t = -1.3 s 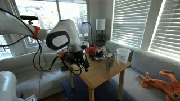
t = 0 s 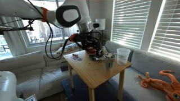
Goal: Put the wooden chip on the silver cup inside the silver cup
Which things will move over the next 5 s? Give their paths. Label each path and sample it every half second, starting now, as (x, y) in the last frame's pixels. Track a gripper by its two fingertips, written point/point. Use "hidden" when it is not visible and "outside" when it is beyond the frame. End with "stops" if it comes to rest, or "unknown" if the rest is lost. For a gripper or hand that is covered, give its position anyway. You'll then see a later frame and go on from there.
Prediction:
wooden chip: (109, 56) (109, 56) (109, 56) (109, 56) (109, 56) (109, 56) (109, 56) (109, 56) (110, 56) (110, 54) (110, 50)
gripper: (99, 55)/(90, 54) (108, 49)/(97, 48) (111, 49)/(100, 48) (112, 51)/(101, 50) (114, 54)/(104, 53) (116, 55)/(105, 54) (116, 55)/(106, 54) (115, 55)/(107, 54) (114, 55)/(108, 55) (113, 55)/(110, 54) (113, 51)/(110, 50)

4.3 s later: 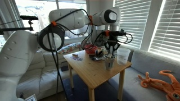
wooden chip: (110, 56) (110, 52) (109, 49) (108, 50) (108, 51) (106, 52) (108, 52) (109, 53) (109, 56) hidden hidden
gripper: (113, 55)/(109, 55) (113, 53)/(110, 52) (114, 44)/(111, 44) (114, 40)/(111, 40) (113, 45)/(109, 45) (110, 49)/(107, 48) (112, 49)/(109, 48) (113, 48)/(110, 48) (112, 50)/(109, 49) (114, 48)/(107, 47) (107, 47)/(97, 45)

